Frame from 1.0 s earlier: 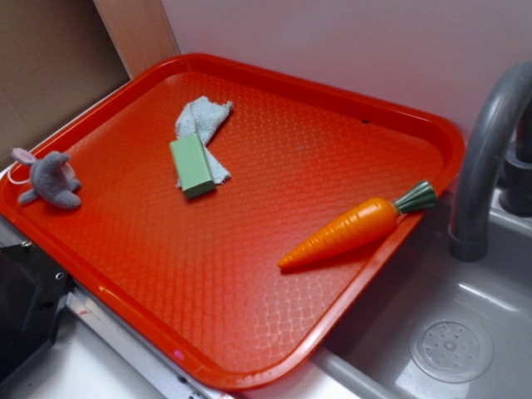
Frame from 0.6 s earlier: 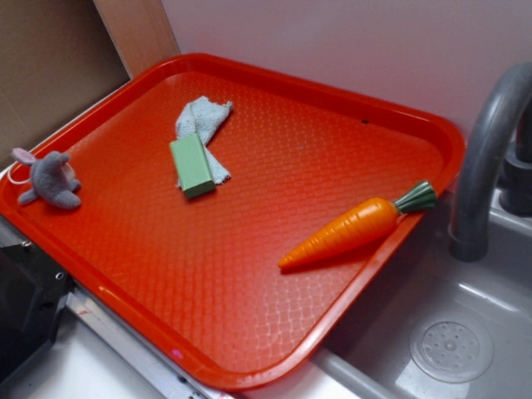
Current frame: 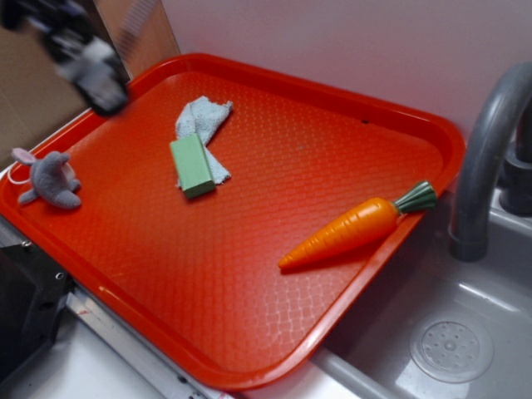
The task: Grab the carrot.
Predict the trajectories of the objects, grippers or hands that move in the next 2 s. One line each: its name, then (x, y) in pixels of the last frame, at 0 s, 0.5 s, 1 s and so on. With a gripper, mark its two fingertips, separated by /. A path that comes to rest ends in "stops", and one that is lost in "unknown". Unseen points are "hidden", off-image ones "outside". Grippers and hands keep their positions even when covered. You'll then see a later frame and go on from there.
orange toy carrot: (357, 228) (357, 228) (357, 228) (362, 215) (366, 203)
robot's right gripper: (100, 63)/(119, 88) (244, 151)/(265, 190) (315, 181)/(341, 226) (339, 208)/(364, 254) (353, 215)/(372, 248)

